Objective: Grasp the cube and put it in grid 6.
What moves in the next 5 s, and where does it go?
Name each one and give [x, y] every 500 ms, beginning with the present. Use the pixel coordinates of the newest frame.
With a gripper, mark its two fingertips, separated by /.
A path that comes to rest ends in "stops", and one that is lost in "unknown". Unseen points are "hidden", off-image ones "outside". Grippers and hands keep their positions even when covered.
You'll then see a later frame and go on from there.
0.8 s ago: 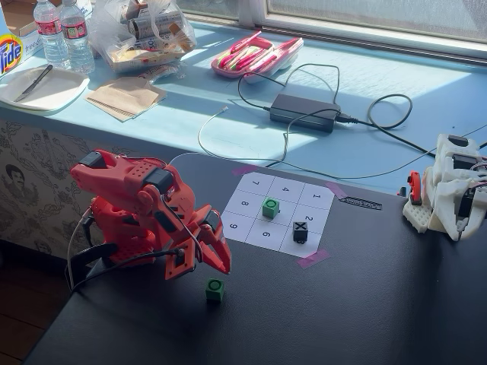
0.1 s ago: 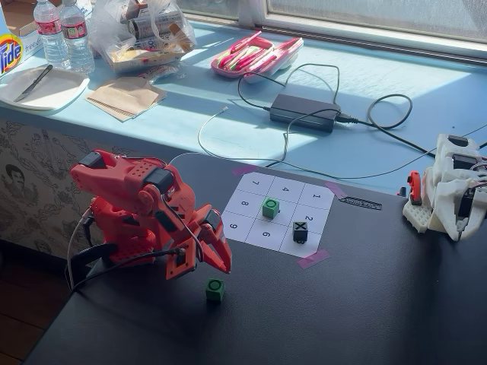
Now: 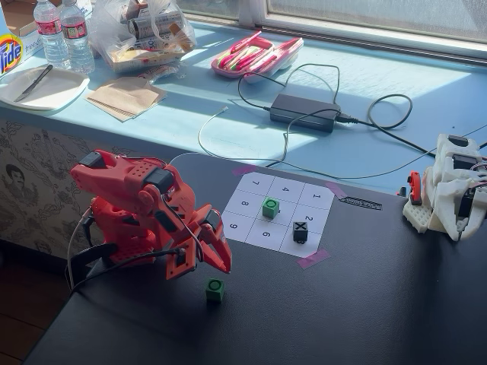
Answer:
green cube marked O: [215, 290] [215, 290] [215, 290] [215, 290] [215, 290] [215, 290] [214, 289] [220, 280] hidden [259, 222] [261, 227]
left gripper: [227, 274]/[230, 272] [227, 274]/[230, 272] [229, 274]/[232, 270] [224, 272]/[228, 270] [201, 274]/[218, 273] [197, 282]/[226, 280] [202, 290]/[227, 287] [211, 284]/[230, 280] [234, 243]/[248, 235] [251, 225]/[262, 214] [255, 233]/[268, 222]

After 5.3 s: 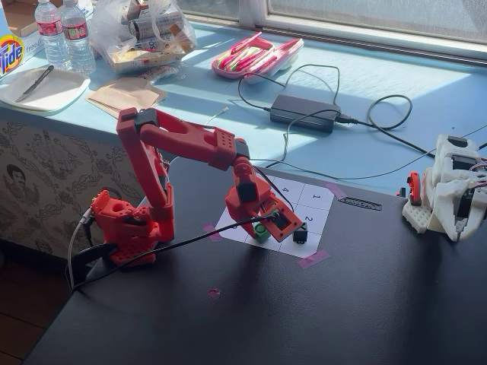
left gripper: [255, 238]/[269, 227] [253, 236]/[269, 223] [251, 234]/[269, 219] [234, 257]/[239, 253] [223, 274]/[226, 272] stops

